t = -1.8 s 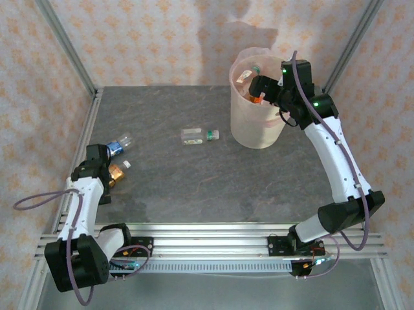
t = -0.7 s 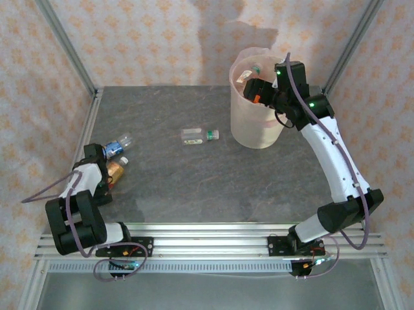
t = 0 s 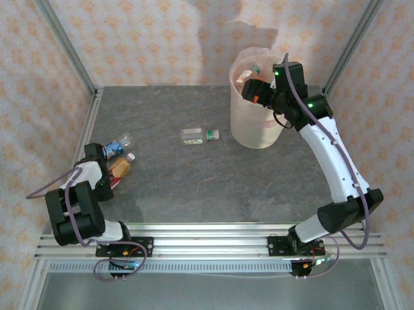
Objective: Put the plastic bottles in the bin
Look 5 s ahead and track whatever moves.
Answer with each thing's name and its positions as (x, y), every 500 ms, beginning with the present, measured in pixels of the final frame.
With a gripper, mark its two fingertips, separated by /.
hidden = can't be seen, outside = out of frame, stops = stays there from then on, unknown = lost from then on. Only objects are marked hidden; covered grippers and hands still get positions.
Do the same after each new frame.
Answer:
amber bottle with red label: (118, 172) (125, 169) (139, 158) (157, 142) (169, 134) (172, 132) (171, 131) (171, 130) (173, 130) (208, 107) (263, 75)
robot's left gripper: (104, 196)/(100, 179) (112, 194)/(109, 177) (124, 181)/(122, 163) (142, 156)/(143, 138) (156, 146)/(159, 128) (161, 144)/(164, 126) (161, 143)/(164, 125) (159, 141)/(161, 123) (162, 142)/(165, 121) (148, 131)/(152, 107) (137, 135)/(145, 112)
robot's right gripper: (248, 89)/(273, 97) (235, 99)/(260, 105) (205, 121)/(227, 124) (186, 128)/(203, 129) (179, 130)/(198, 128) (172, 131)/(189, 128) (171, 126)/(184, 124) (174, 123)/(180, 122) (178, 123)/(185, 122) (212, 102)/(221, 103) (270, 70)/(281, 73)

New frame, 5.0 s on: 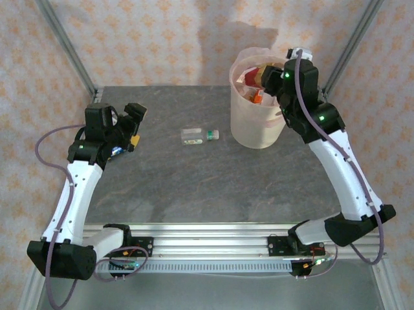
amber bottle with red label: (263, 75) (265, 76) (265, 82) (265, 87) (265, 87) (265, 87) (264, 87) (261, 87) stops
robot's left gripper: (137, 135)/(145, 112) (136, 138)/(145, 115) (136, 138)/(145, 116) (136, 139)/(146, 117) (137, 140)/(147, 118) (133, 142)/(144, 121) (133, 143)/(144, 122) (133, 143)/(144, 122) (130, 143)/(143, 123) (126, 148)/(139, 128) (113, 157)/(125, 135)
robot's right gripper: (271, 70)/(281, 73) (275, 66)/(285, 69) (264, 71)/(279, 76) (273, 64)/(294, 71) (278, 56)/(300, 64) (286, 82)/(296, 86) (269, 84)/(277, 87) (275, 64)/(283, 68) (268, 73)/(280, 78) (233, 95)/(259, 94) (190, 134)/(210, 120)

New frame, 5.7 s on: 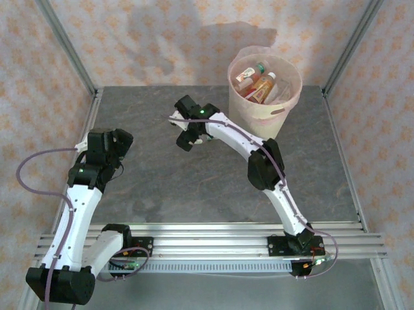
clear bottle with green band: (199, 136) (199, 137) (200, 138) (198, 143) (195, 146) (199, 120) (223, 81) (257, 73) (274, 85) (272, 89) (270, 91)
robot's right gripper: (185, 144)/(197, 126) (189, 142)/(200, 125) (188, 146)/(198, 130) (190, 156)/(200, 141) (186, 148)/(193, 140) (183, 122)/(193, 117) (221, 55)/(236, 57) (264, 50)/(276, 58) (280, 65)/(291, 73) (278, 73)/(296, 82) (279, 57)/(297, 65)

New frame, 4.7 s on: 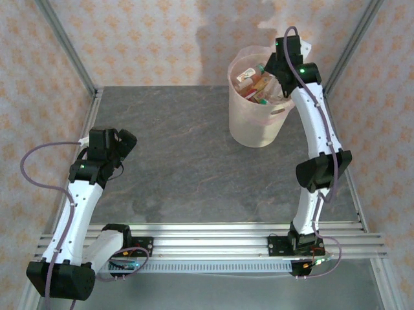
amber bottle with red label: (260, 89) (259, 88) (256, 81) (256, 83) (256, 86) stops
clear bottle with green band: (270, 89) (270, 92) (265, 97) (264, 98) (263, 100) (262, 101) (262, 102) (262, 102) (262, 102) hidden hidden
Pepsi bottle with blue cap: hidden hidden hidden hidden (113, 149) (113, 149) (113, 150) (113, 151) (113, 151) (120, 139) (132, 117)
robot's left gripper: (112, 158)/(128, 138) (112, 158)/(128, 138) (113, 158)/(128, 138) (111, 155)/(127, 135) (99, 157)/(112, 134) (92, 169)/(96, 145) (98, 169)/(97, 146) (100, 165)/(98, 144) (104, 167)/(102, 148) (105, 164)/(104, 153) (120, 129)/(124, 118)
robot's right gripper: (276, 64)/(297, 74) (279, 65)/(293, 71) (284, 81)/(295, 85) (279, 80)/(294, 86) (277, 74)/(304, 83) (269, 88)/(295, 95) (263, 89)/(289, 96) (262, 90)/(288, 96) (262, 90)/(288, 97) (260, 91)/(285, 98) (257, 95)/(283, 102)

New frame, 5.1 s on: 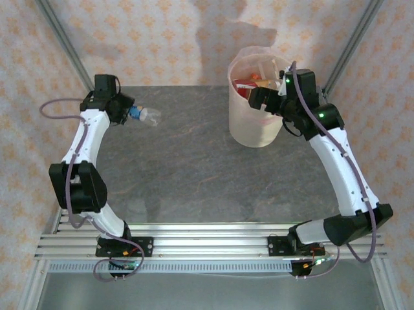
Pepsi bottle with blue cap: (135, 112) (160, 107) (182, 110) (201, 117) (202, 118) (209, 119) (255, 67) (266, 60) (269, 63) (268, 73) (269, 73)
robot's left gripper: (124, 115)/(129, 104) (155, 94)/(166, 91) (191, 100)/(201, 107) (207, 107)/(215, 117) (209, 109)/(216, 120) (201, 99)/(217, 118) (154, 89)/(181, 98) (147, 96)/(175, 100) (151, 99)/(179, 102) stops
robot's right gripper: (255, 96)/(280, 102) (246, 95)/(268, 100) (218, 91)/(236, 92) (206, 89)/(218, 89) (204, 87)/(210, 87) (218, 87)/(222, 87) (282, 45)/(285, 48) (296, 42)/(298, 46) (298, 53)/(300, 58) (292, 65)/(298, 77) (295, 66)/(306, 77)

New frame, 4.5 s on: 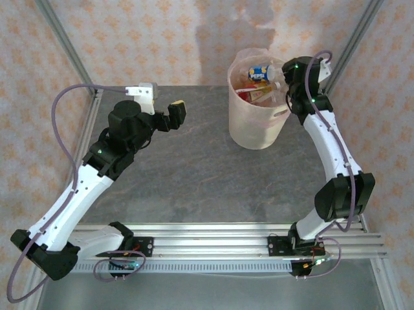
robot's left gripper: (153, 99)/(180, 102) (154, 100)/(181, 102) (154, 100)/(181, 102) (145, 102)/(173, 101) (128, 111)/(157, 107) (110, 139)/(137, 130) (105, 155)/(129, 145) (113, 154)/(137, 149) (123, 149)/(146, 147) (122, 144)/(145, 141) (122, 144)/(145, 141)
robot's right gripper: (292, 65)/(298, 76) (295, 66)/(307, 77) (288, 76)/(295, 82) (294, 75)/(306, 84) (297, 110)/(315, 124) (296, 145)/(317, 160) (295, 152)/(318, 162) (291, 149)/(314, 157) (285, 147)/(307, 153) (282, 144)/(304, 150) (281, 142)/(303, 147)

